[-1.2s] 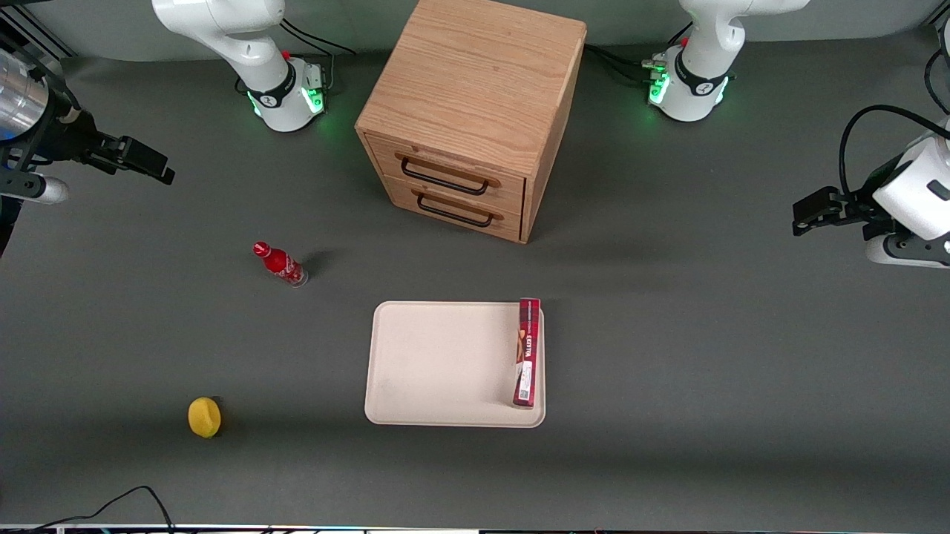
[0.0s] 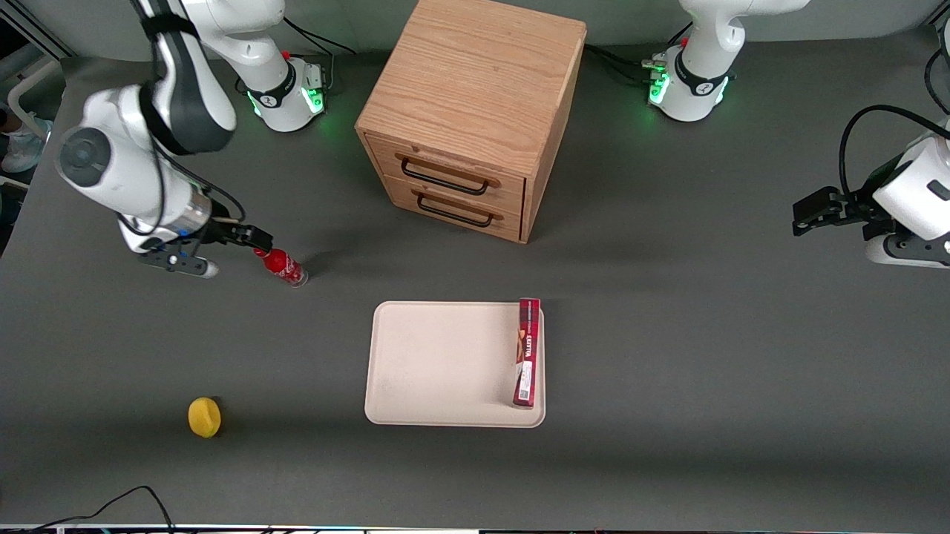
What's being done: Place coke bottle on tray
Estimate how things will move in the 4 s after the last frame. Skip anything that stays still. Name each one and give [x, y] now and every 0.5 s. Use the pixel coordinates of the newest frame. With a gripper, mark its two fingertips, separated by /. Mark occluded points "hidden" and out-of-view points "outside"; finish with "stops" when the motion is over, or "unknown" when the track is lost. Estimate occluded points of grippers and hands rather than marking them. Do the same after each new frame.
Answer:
red coke bottle: [282, 266] [282, 266] [292, 273] [304, 282] [317, 292] [339, 324] [363, 361] [382, 389] [382, 389]
left gripper: [267, 251]/[273, 237] [276, 263]/[282, 250] [281, 278]/[288, 262] [286, 293]/[294, 274] [291, 309]/[300, 287] [316, 341]/[325, 321] [345, 378]/[354, 360] [340, 378]/[348, 362] [228, 259]/[233, 247]

